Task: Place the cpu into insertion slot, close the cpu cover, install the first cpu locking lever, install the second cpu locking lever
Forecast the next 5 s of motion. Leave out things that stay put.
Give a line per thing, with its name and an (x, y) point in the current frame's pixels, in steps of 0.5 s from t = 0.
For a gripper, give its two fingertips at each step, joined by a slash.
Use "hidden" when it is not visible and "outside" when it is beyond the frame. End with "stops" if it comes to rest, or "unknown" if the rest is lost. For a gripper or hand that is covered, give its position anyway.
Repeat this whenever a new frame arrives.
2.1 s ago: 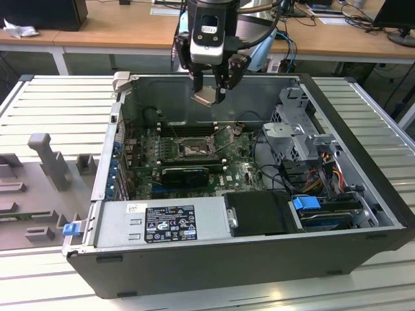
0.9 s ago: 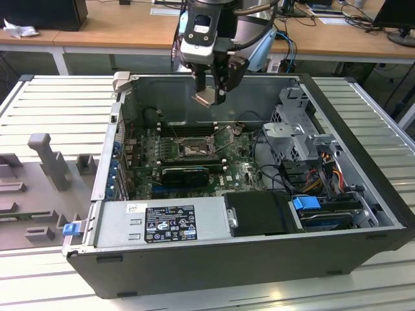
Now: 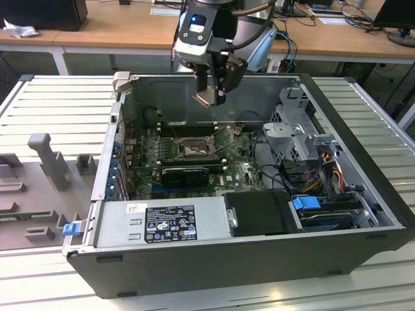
silver CPU chip: (207, 97) (208, 98) (208, 98) (208, 99) (208, 99) (208, 100) (208, 102) (208, 104) (208, 106) stops
gripper: (218, 105)/(203, 93) (218, 105)/(204, 93) (218, 105)/(205, 94) (218, 106)/(206, 94) (216, 107)/(205, 95) (215, 108)/(205, 95) (215, 112)/(205, 99) (214, 114)/(205, 100) (214, 115)/(205, 101) stops

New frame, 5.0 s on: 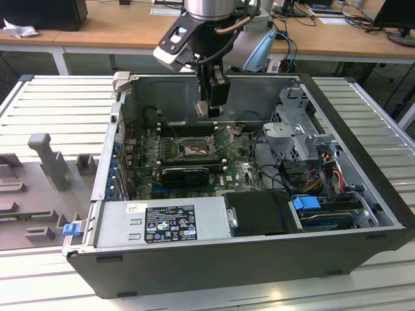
silver CPU chip: (208, 109) (208, 109) (208, 110) (208, 111) (209, 111) (209, 112) (209, 112) (209, 113) (208, 116) (207, 118) (207, 120)
gripper: (213, 117)/(207, 103) (213, 118)/(207, 104) (212, 119)/(208, 105) (212, 119)/(208, 105) (212, 120)/(208, 106) (211, 121)/(209, 107) (211, 121)/(209, 107) (211, 123)/(209, 108) (210, 126)/(208, 112) stops

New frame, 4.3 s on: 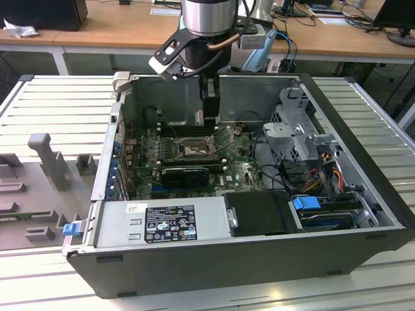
silver CPU chip: (207, 118) (207, 119) (207, 120) (207, 121) (207, 122) (207, 123) (206, 124) (205, 125) stops
gripper: (210, 127)/(208, 113) (209, 128)/(208, 114) (209, 129)/(208, 115) (209, 130)/(207, 116) (209, 131)/(207, 117) (209, 132)/(207, 118) (208, 133)/(207, 119) (207, 134)/(205, 120) stops

